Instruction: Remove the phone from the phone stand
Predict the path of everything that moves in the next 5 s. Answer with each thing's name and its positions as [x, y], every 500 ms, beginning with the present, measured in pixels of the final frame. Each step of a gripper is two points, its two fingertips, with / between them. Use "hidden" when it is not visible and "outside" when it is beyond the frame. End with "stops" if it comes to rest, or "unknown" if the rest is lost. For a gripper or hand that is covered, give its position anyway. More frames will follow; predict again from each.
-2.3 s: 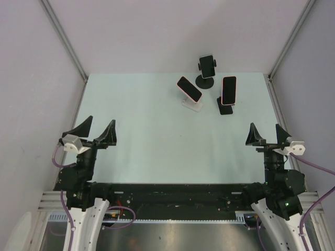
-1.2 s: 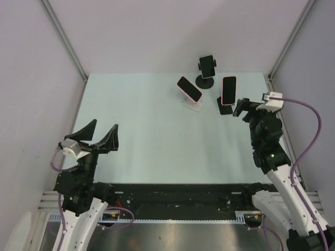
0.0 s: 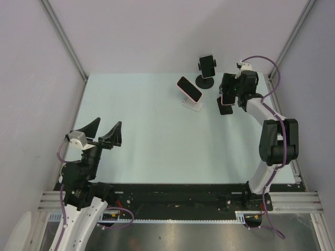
black phone in pink case: [229, 90] [229, 90] [229, 90] [229, 90] [229, 90] [229, 90] [228, 91] [227, 91] [215, 95] [204, 102] [196, 113]
robot's left gripper: [100, 117]/[120, 120] [102, 116]/[122, 120] [102, 116]/[122, 120] [102, 116]/[122, 120] [103, 116]/[122, 121] [103, 116]/[123, 121] [103, 116]/[123, 120] [103, 116]/[123, 120] [104, 116]/[124, 120] [120, 114]/[137, 119] [159, 121]/[173, 129]
robot's right gripper: [221, 87]/[237, 88] [218, 87]/[235, 87] [222, 89]/[239, 89] [222, 90]/[238, 90] [221, 91]/[237, 90] [221, 93]/[236, 91] [222, 94]/[235, 92] [220, 94]/[234, 92] [210, 91]/[224, 87] [196, 107]/[210, 106] [189, 115]/[202, 117]

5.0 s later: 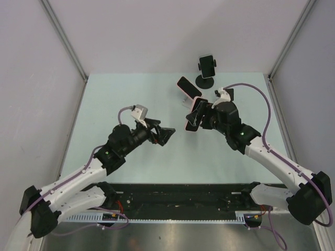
black phone in pink case: [195, 114] [194, 117] [193, 118] [188, 118] [157, 111] [122, 104] [105, 106] [103, 106] stops
robot's left gripper: [161, 121]/[175, 129] [174, 126]/[187, 133] [183, 128]/[187, 130] [182, 128]/[182, 129] [153, 122]/[154, 122] [119, 112]/[120, 112] [101, 114]/[102, 114] [101, 112]/[102, 112] [95, 116]/[98, 113] [90, 118]/[100, 111] [96, 115]/[110, 110]
robot's right gripper: [188, 116]/[201, 118] [186, 119]/[198, 122] [185, 119]/[196, 122] [184, 117]/[197, 121] [211, 108]/[225, 111] [234, 116]/[254, 119] [238, 122]/[259, 124] [239, 123]/[261, 125] stops

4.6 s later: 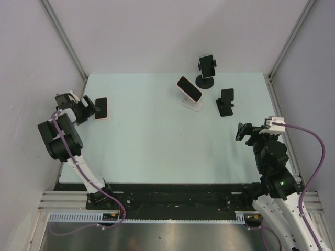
black folding phone stand: [226, 102] [226, 102] [226, 102] [226, 102] [226, 102] [226, 102] [226, 102] [226, 102] [231, 106] [258, 122] [271, 129]
robot's left gripper: [88, 119]/[100, 110] [96, 116]/[112, 112] [91, 120]/[107, 117] [90, 120]/[106, 117] [96, 99]/[114, 95] [133, 100]/[151, 104] [134, 100]/[152, 105] [136, 101]/[154, 106] [136, 101]/[154, 106] [132, 100]/[151, 105] [128, 98]/[147, 103]
robot's right gripper: [240, 123]/[261, 125] [241, 123]/[262, 125] [241, 123]/[262, 125] [241, 123]/[262, 125] [227, 120]/[247, 121] [223, 106]/[241, 109] [222, 88]/[239, 88] [220, 92]/[235, 91] [227, 96]/[240, 95] [258, 111]/[273, 112] [268, 117]/[283, 117]

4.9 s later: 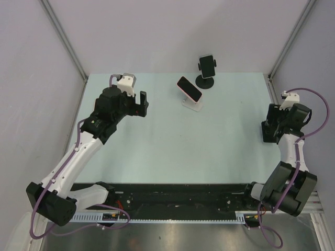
robot's left gripper: [128, 99]/[147, 103] [128, 99]/[147, 103] [128, 99]/[147, 103] [128, 99]/[147, 103] [129, 99]/[148, 104] [132, 101]/[150, 106] [133, 102]/[151, 107] [134, 103]/[151, 107] [134, 103]/[152, 108] stops
robot's right gripper: [269, 116]/[284, 117] [266, 120]/[281, 120] [264, 119]/[283, 120] [258, 105]/[278, 103] [217, 98]/[233, 91] [192, 95]/[205, 86] [186, 94]/[197, 85] [187, 99]/[198, 90] [188, 99]/[197, 91] [188, 101]/[198, 94] [186, 98]/[196, 91]

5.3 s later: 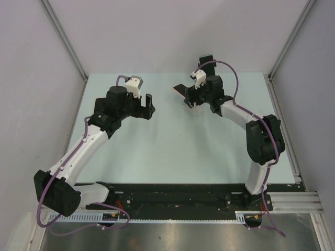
black phone in pink case: [187, 94] [187, 95] [189, 96] [189, 96] [188, 97] [189, 96] [192, 91] [187, 98] [186, 112] [190, 115] [188, 117]
robot's left gripper: [137, 104]/[154, 109] [138, 104]/[155, 109] [138, 104]/[155, 109] [138, 105]/[155, 109] [138, 105]/[155, 109] [138, 105]/[155, 109] [141, 106]/[157, 110] [149, 107]/[164, 108] [164, 111]/[177, 110] [179, 120]/[188, 120] [189, 121]/[190, 121]
robot's right gripper: [186, 100]/[197, 94] [187, 105]/[198, 99] [188, 104]/[199, 98] [187, 105]/[198, 99] [186, 107]/[198, 100] [187, 106]/[198, 100] [190, 98]/[202, 92] [183, 107]/[196, 103] [180, 123]/[193, 120] [182, 125]/[196, 123] [183, 128]/[197, 126]

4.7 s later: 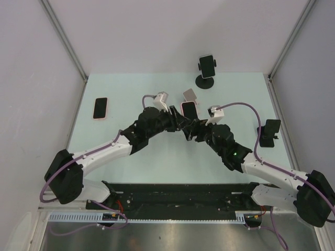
black phone in pink case: [191, 117] [186, 117] [160, 115] [129, 111] [116, 105] [115, 104] [116, 104] [116, 104] [117, 104] [117, 105] [116, 107]
robot's left gripper: [184, 121]/[190, 120] [190, 121]/[190, 121] [161, 116]/[161, 116] [125, 113]/[125, 113] [113, 104]/[113, 104] [112, 104]/[113, 104] [109, 108]/[113, 107] [115, 104]/[115, 104] [116, 105]/[116, 105] [116, 106]/[116, 106] [111, 112]/[117, 109]
robot's right gripper: [183, 127]/[196, 125] [184, 128]/[198, 125] [202, 123]/[219, 120] [221, 121]/[242, 119] [229, 125]/[250, 124] stops

